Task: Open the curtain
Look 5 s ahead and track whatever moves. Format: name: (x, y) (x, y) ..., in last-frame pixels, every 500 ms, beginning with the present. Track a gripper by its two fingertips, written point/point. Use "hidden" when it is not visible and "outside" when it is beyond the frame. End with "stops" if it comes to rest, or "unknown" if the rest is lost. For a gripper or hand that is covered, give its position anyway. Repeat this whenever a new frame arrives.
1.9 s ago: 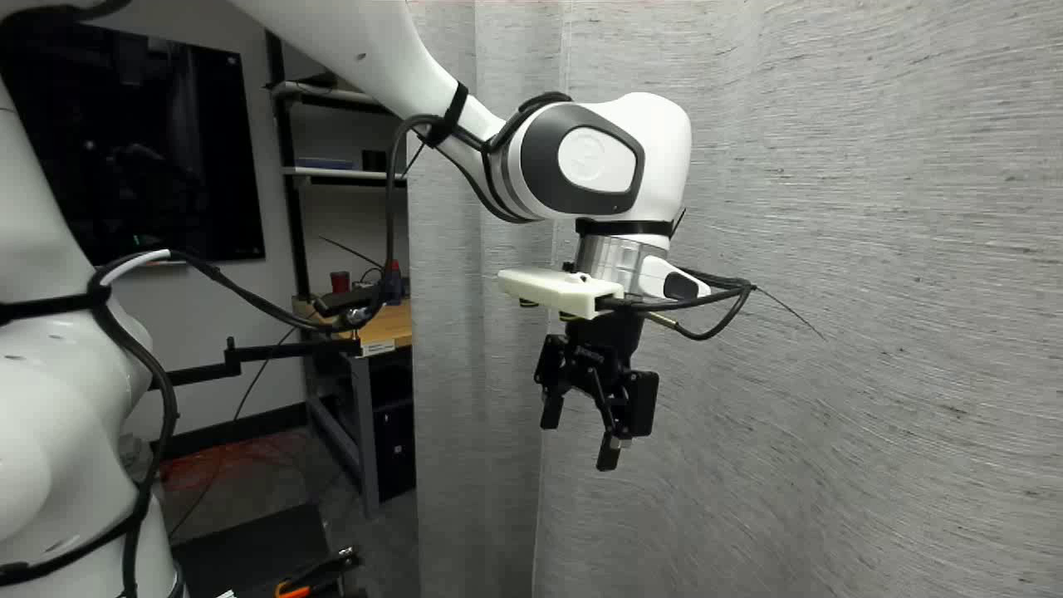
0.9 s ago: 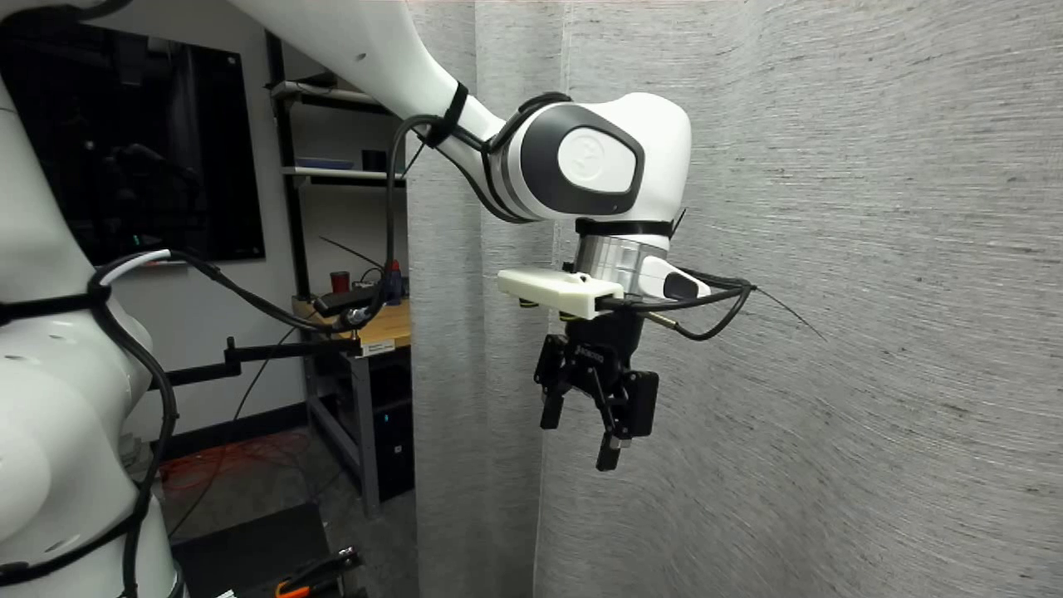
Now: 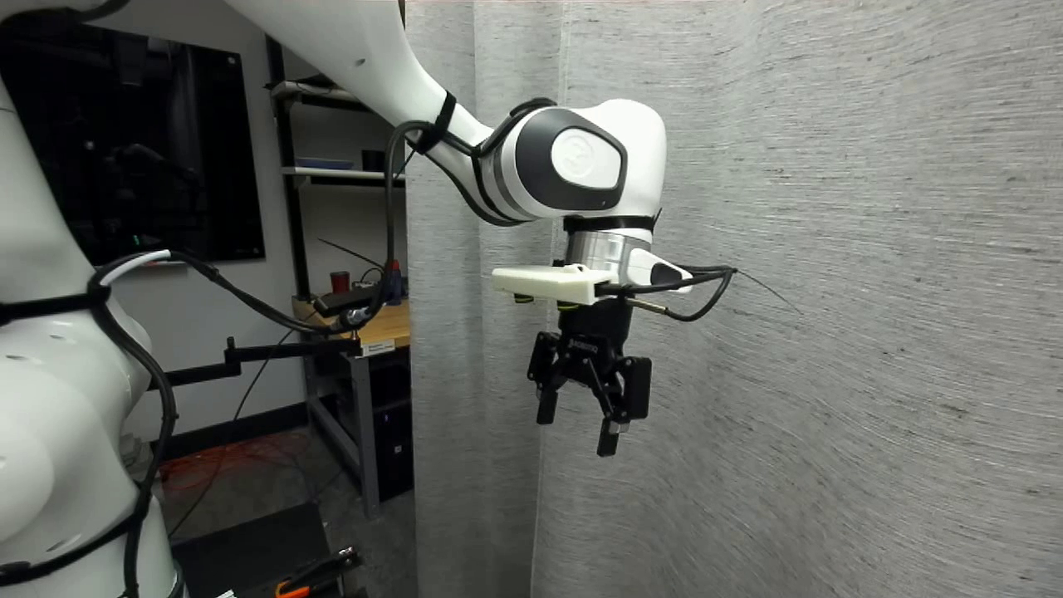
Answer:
grey curtain: (737, 299) (737, 299) (737, 299) (737, 299) (737, 299) (738, 299) (740, 298) (742, 298) (746, 297) (754, 297) (761, 297)
black two-finger gripper: (545, 422)/(606, 453) (546, 388)/(608, 405) (541, 345)/(597, 358) (536, 317)/(589, 328) (536, 308)/(588, 319) (553, 302)/(598, 312) (585, 299)/(615, 306) (616, 296)/(633, 301) (661, 278)/(671, 283) (717, 247)/(728, 253) (773, 217)/(785, 223)

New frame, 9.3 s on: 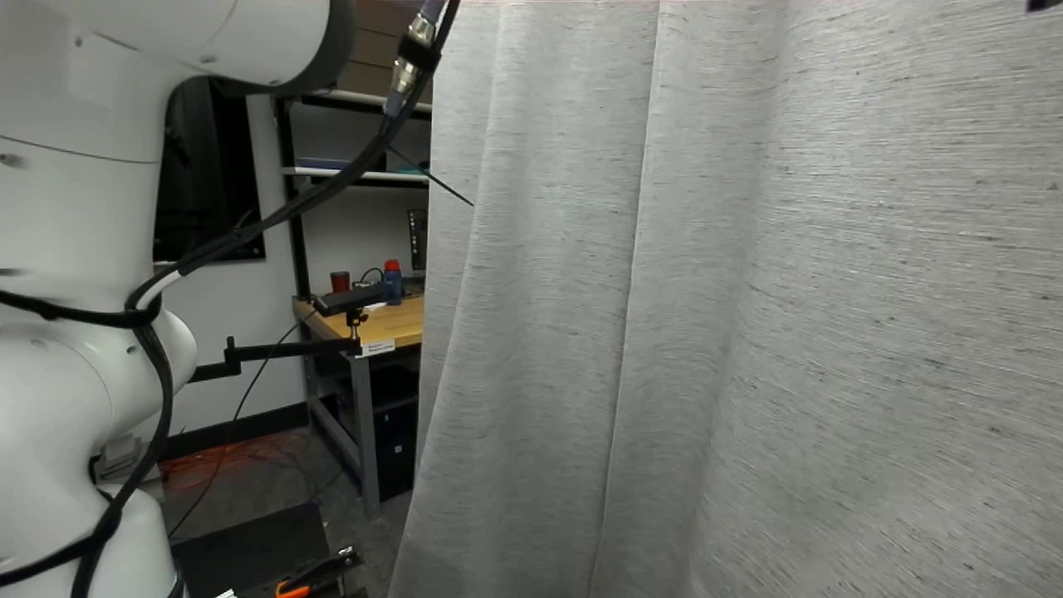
black two-finger gripper: outside outside outside (539, 329)/(596, 340) (507, 323)/(564, 329) (487, 310)/(542, 313) (508, 286)/(559, 290) (504, 306)/(553, 312) (485, 317)/(535, 322) (467, 304)/(517, 307) (468, 290)/(519, 288)

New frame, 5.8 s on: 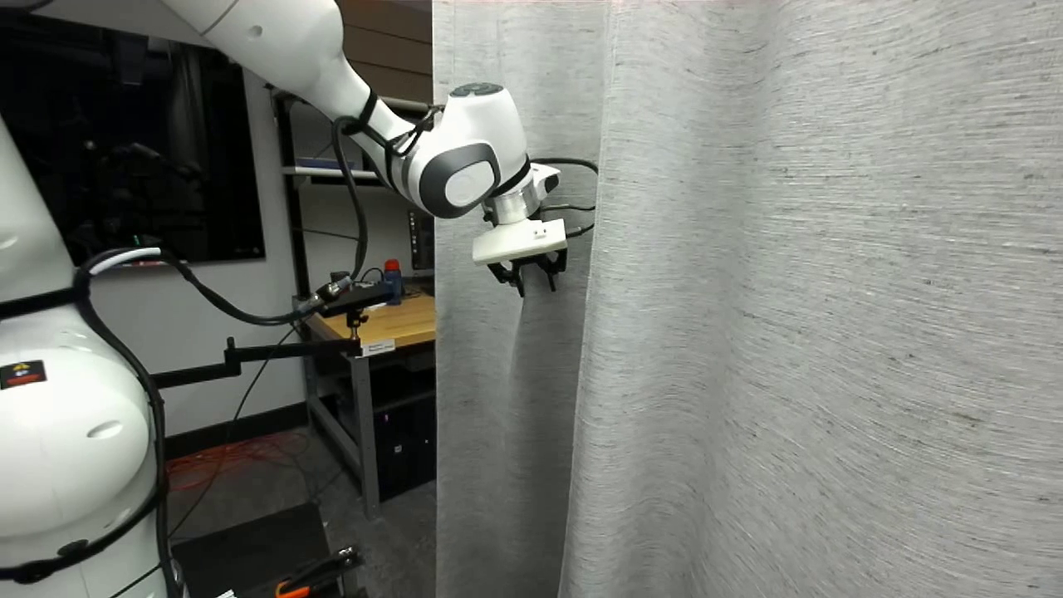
grey curtain: (749, 299) (772, 298) (794, 297) (814, 295) (826, 291) (841, 295) (863, 307) (861, 306) (863, 305) (869, 304) (875, 302)
black two-finger gripper: (522, 296)/(553, 291) (600, 293)/(624, 288) (678, 290)/(694, 286) (762, 275)/(774, 272) (870, 213)/(890, 209) outside outside outside outside outside outside

